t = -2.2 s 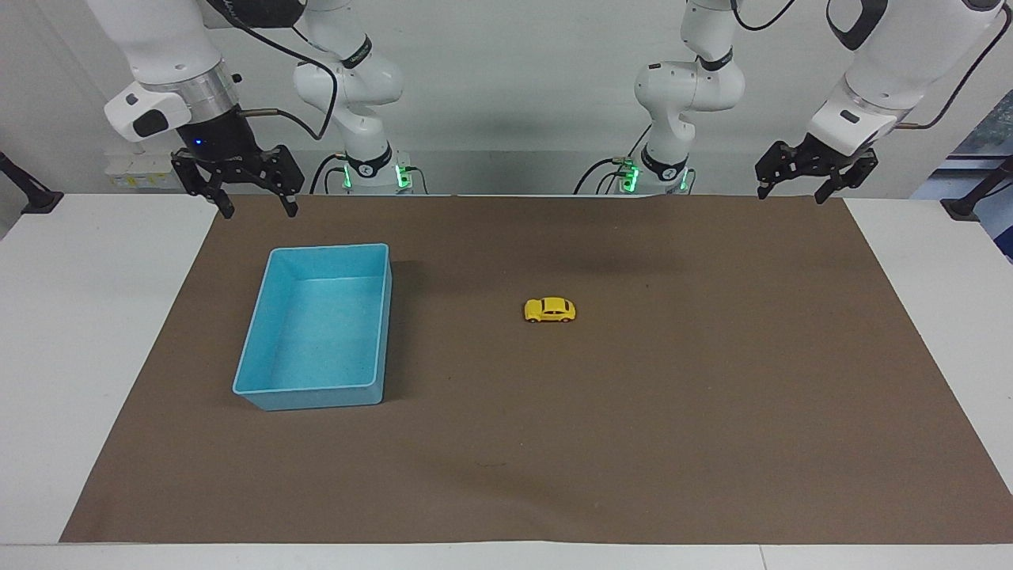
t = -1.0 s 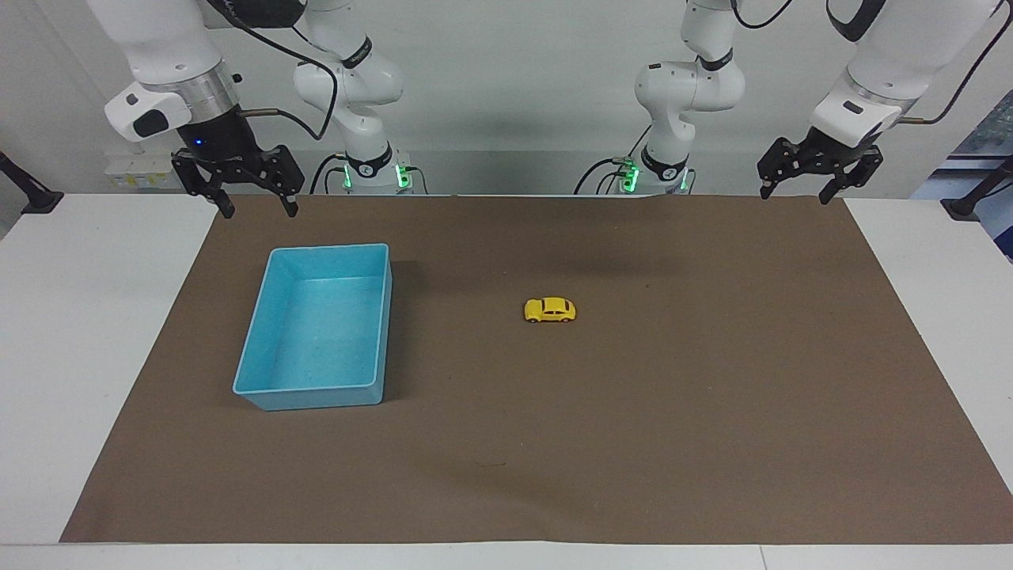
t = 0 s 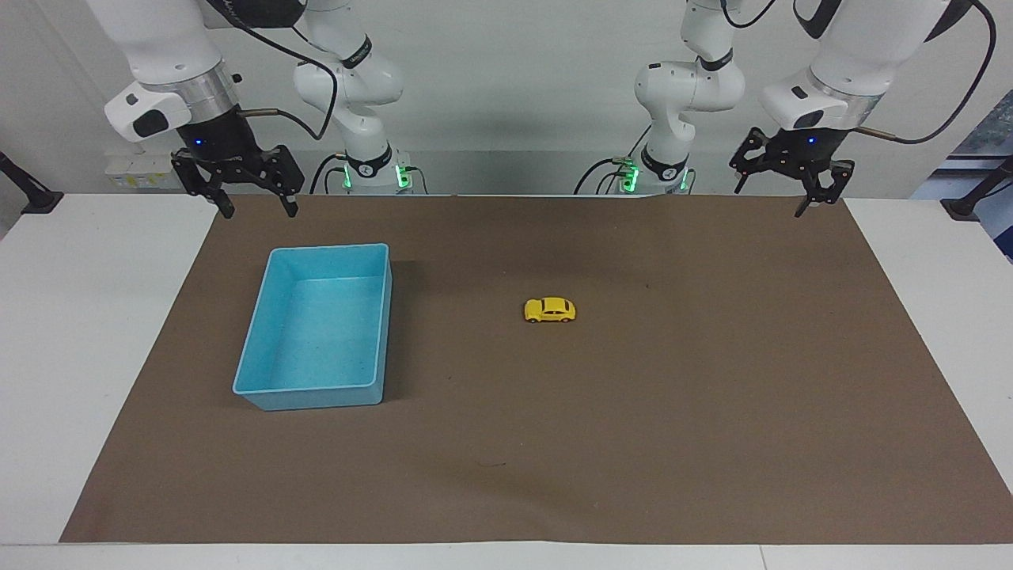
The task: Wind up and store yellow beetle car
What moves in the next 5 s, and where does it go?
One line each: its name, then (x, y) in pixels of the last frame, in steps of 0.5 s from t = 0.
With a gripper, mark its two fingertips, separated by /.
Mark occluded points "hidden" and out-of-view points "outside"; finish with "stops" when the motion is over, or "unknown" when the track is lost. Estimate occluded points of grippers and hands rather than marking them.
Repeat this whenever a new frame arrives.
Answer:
yellow beetle toy car: (549, 310) (549, 310) (549, 310) (549, 310) (549, 310) (549, 310) (549, 310) (549, 311) (554, 314) (574, 316) (609, 320)
robot's left gripper: (741, 190)/(797, 212) (712, 184)/(756, 216) (675, 222)/(703, 261) (630, 251)/(647, 290) (581, 279)/(594, 315) (553, 286)/(564, 320) (542, 291)/(552, 324) (545, 299)/(552, 322) (548, 304)/(552, 320) (572, 309)/(576, 325) (607, 312)/(611, 329)

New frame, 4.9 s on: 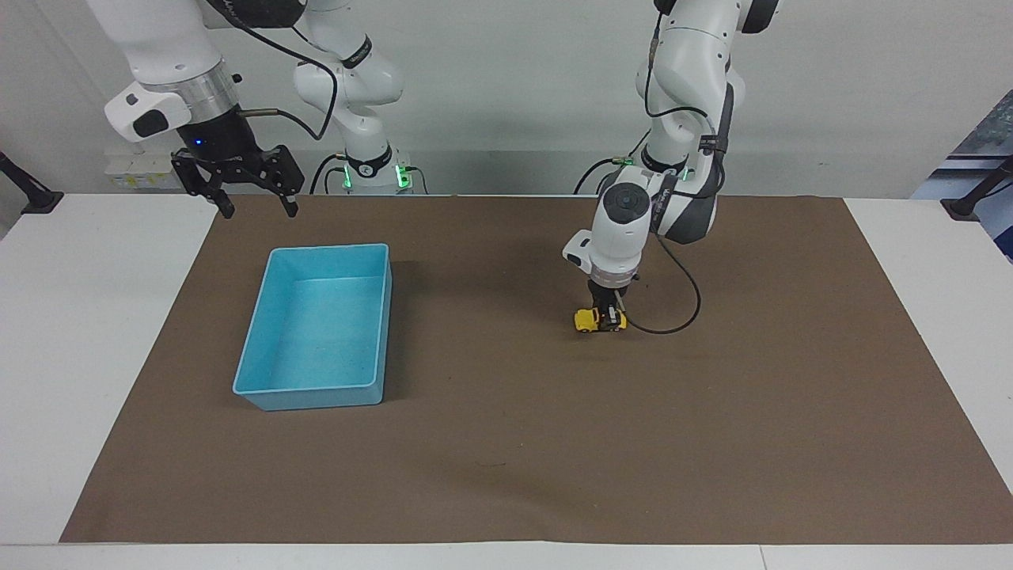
yellow beetle toy car: (600, 320) (631, 321) (652, 323) (647, 323) (540, 317) (430, 310) (418, 312) stops
robot's left gripper: (596, 311)/(601, 328) (630, 314)/(635, 331) (657, 316)/(661, 333) (657, 310)/(663, 336) (661, 300)/(685, 336) (703, 307)/(753, 330) (762, 288)/(820, 295) (769, 240)/(826, 244) (773, 232)/(827, 233) stops
robot's right gripper: (232, 213)/(291, 213) (232, 213)/(291, 213) (232, 213)/(291, 213) (232, 213)/(291, 213) (232, 213)/(291, 213) (233, 213)/(292, 213) (243, 216)/(305, 208) (297, 212)/(350, 186) (338, 213)/(371, 176) (383, 238)/(397, 199) (394, 263)/(399, 225)

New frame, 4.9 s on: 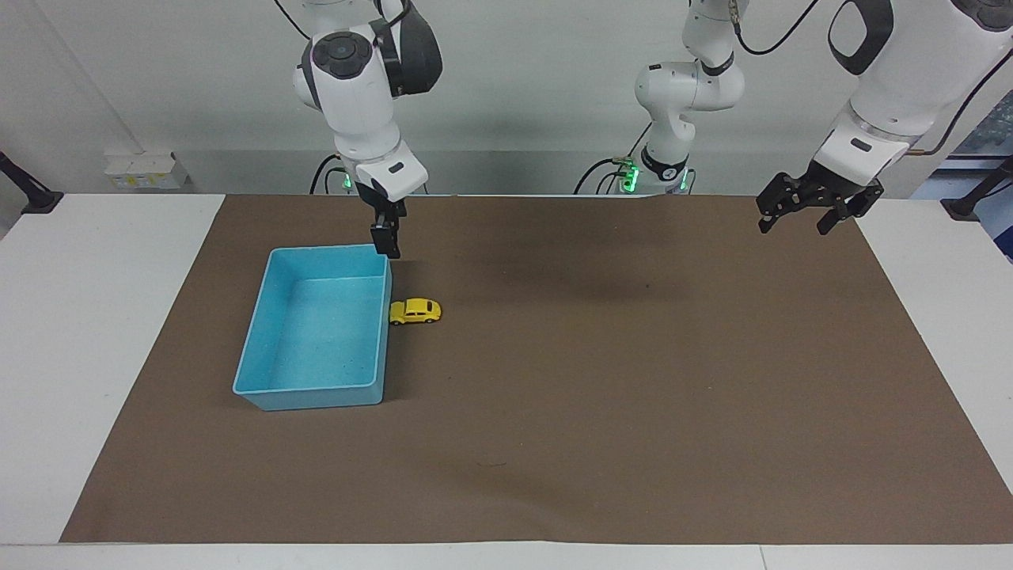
yellow beetle toy car: (415, 312) (415, 312) (415, 312) (415, 312) (415, 312) (415, 313) (428, 312) (426, 308) (382, 306) (341, 305) (320, 309)
robot's right gripper: (394, 257)/(400, 218) (397, 273)/(400, 236) (401, 287)/(403, 251) (416, 310)/(417, 277) (419, 323)/(418, 294) (419, 320)/(419, 301) (428, 319)/(427, 304) (439, 310)/(438, 295) (410, 300)/(411, 283) (339, 309)/(340, 291) (321, 313)/(323, 297)

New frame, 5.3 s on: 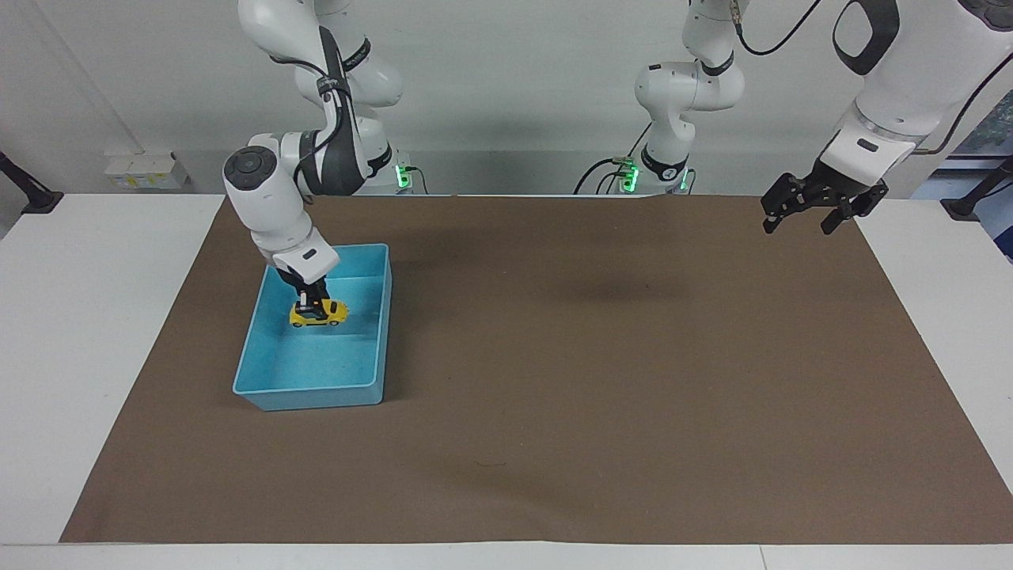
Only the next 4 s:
robot's right gripper: (322, 317)/(324, 301) (328, 322)/(330, 307) (335, 329)/(337, 308) (325, 328)/(335, 290) (306, 308)/(335, 270) (284, 277)/(329, 246) (270, 249)/(326, 229) (271, 224)/(331, 215) (265, 220)/(325, 213)

